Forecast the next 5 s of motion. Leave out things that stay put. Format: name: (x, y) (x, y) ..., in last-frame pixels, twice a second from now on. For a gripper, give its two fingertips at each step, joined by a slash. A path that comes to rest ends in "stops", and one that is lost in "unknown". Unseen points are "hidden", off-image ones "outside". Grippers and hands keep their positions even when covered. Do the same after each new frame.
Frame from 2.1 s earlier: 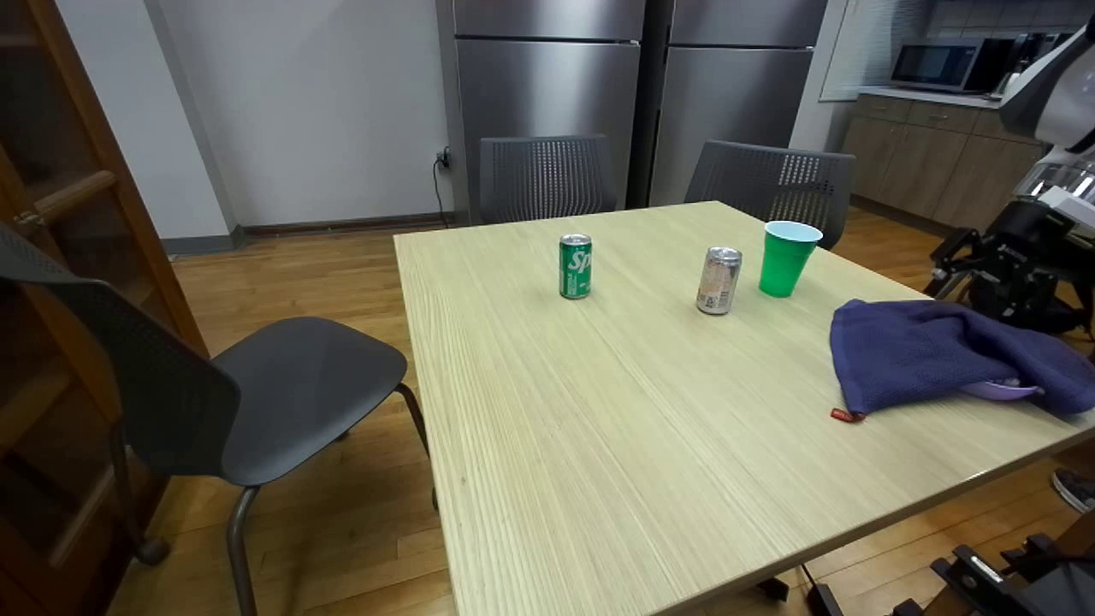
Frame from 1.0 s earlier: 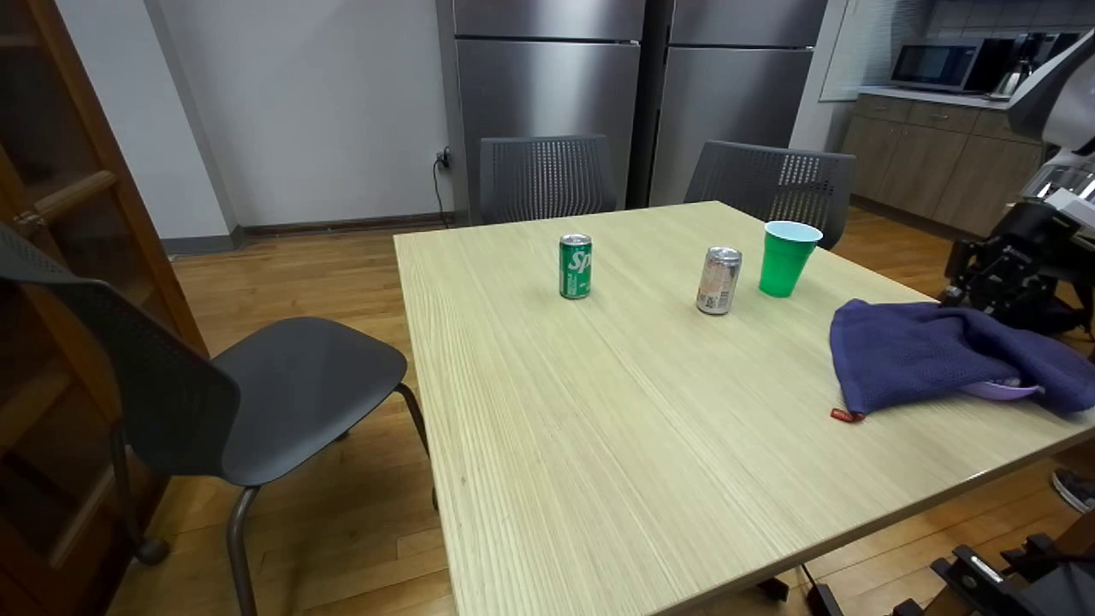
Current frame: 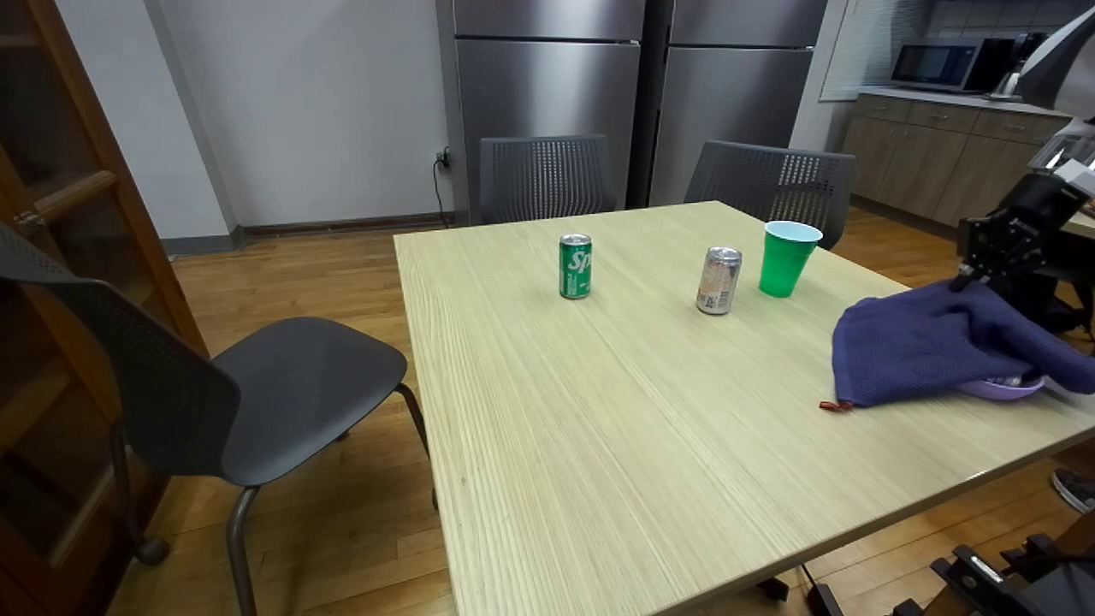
gripper: (959, 293)/(958, 293) (953, 268)/(952, 268) (925, 259)/(924, 259) (926, 260)/(925, 260) (940, 266)/(924, 259) (969, 265)/(926, 248) (1018, 269)/(962, 249) outside/(1026, 274) outside/(1046, 316) outside/(1040, 340) (1091, 380)/(1040, 356)

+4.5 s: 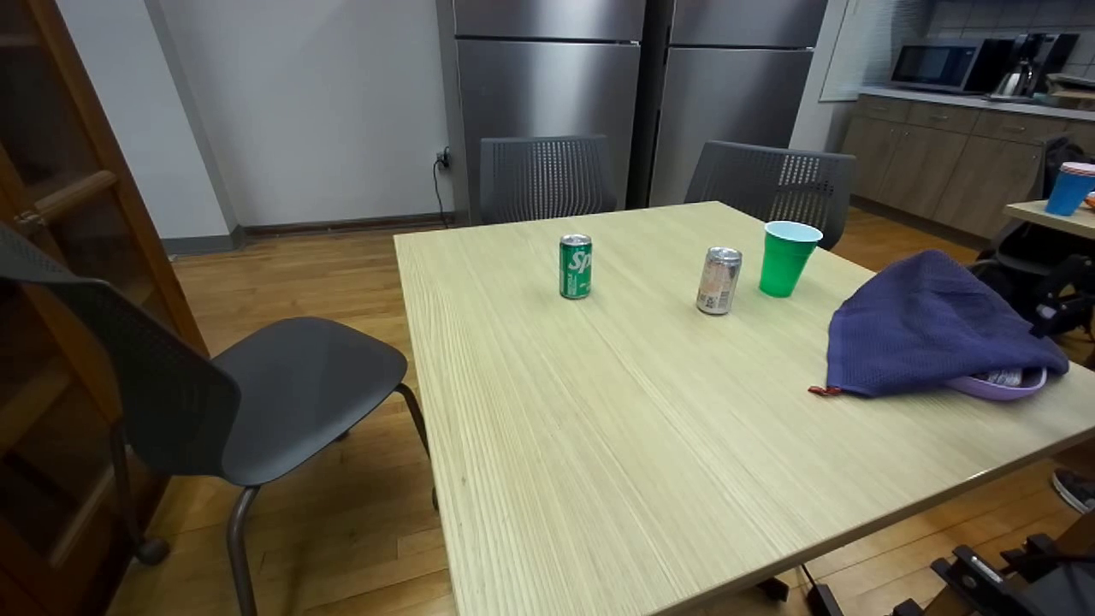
gripper: outside/(1041, 339) (1093, 380)/(1040, 355) (1055, 368)/(1050, 366) (1066, 373)/(1032, 357) (1089, 372)/(1015, 335) (1086, 376)/(1012, 333) (1076, 378)/(1010, 337) (1044, 374)/(1020, 358) (1034, 368)/(1033, 368) (1033, 357)/(1032, 356) (1044, 341)/(1043, 340)

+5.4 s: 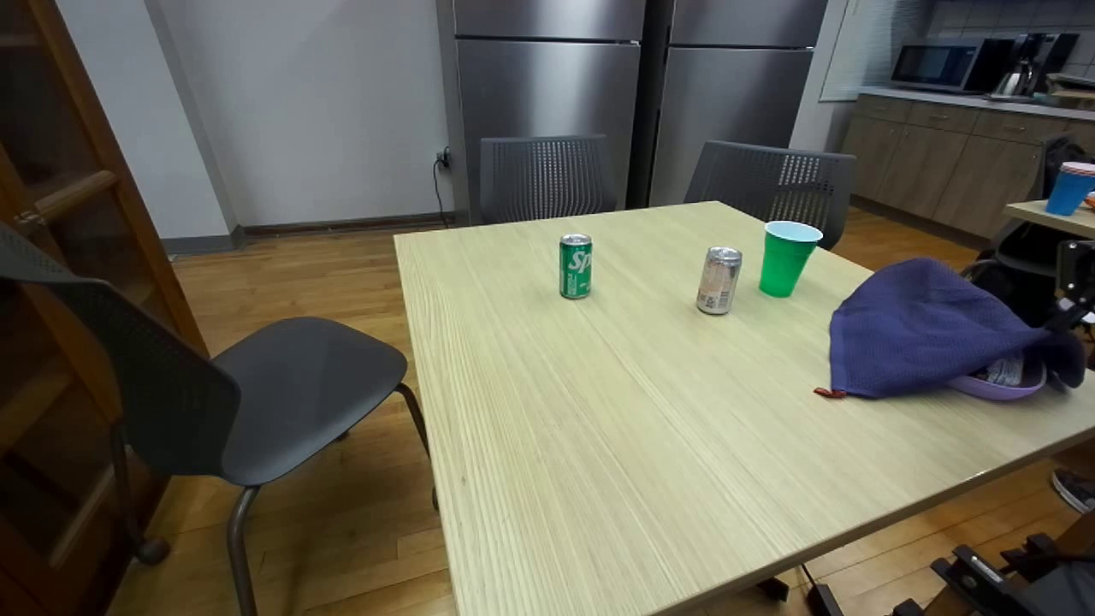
dark blue towel: (944, 334) (951, 338) (957, 343) (962, 346) (967, 351) (967, 352) (968, 357) stops
gripper: (1054, 332)/(1053, 331) (1061, 319)/(1060, 318) (1060, 307)/(1059, 307) (1065, 303)/(1063, 303) (1075, 296)/(1074, 295) (1073, 293)/(1072, 292) (1093, 315)/(1078, 309) outside/(1050, 307) outside/(1027, 299) (1093, 342)/(998, 310) (1088, 342)/(993, 311)

